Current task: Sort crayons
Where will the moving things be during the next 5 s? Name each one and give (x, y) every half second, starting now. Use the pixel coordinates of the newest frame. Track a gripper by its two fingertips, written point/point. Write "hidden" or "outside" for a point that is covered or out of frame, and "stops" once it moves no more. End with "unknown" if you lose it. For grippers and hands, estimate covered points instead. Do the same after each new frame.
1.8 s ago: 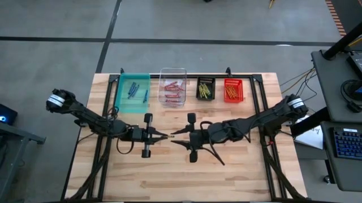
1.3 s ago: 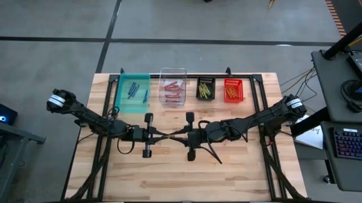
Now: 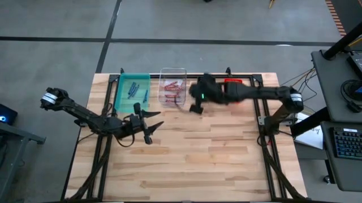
robot's left gripper: (161, 113)/(164, 121) (162, 114)/(164, 122) (162, 114)/(164, 122) (160, 113)/(162, 120) (159, 119)/(160, 123) (158, 119)/(158, 119) (154, 109)/(154, 109) (146, 108)/(146, 108) (143, 110)/(143, 110) (142, 112)/(142, 112) (143, 114)/(143, 114)
robot's right gripper: (191, 93)/(191, 93) (205, 81)/(205, 81) (204, 85)/(206, 84) (199, 85)/(202, 82) (189, 114)/(190, 109) (199, 128)/(198, 124) (210, 122)/(209, 118) (216, 119)/(215, 115) (217, 118)/(217, 115) (222, 117)/(222, 115) (230, 117)/(229, 115)

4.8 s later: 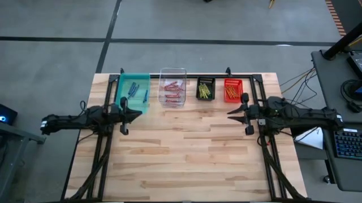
robot's left gripper: (142, 113)/(142, 113) (142, 113)/(142, 113) (143, 113)/(143, 113) (145, 116)/(145, 116) (142, 105)/(142, 105) stops

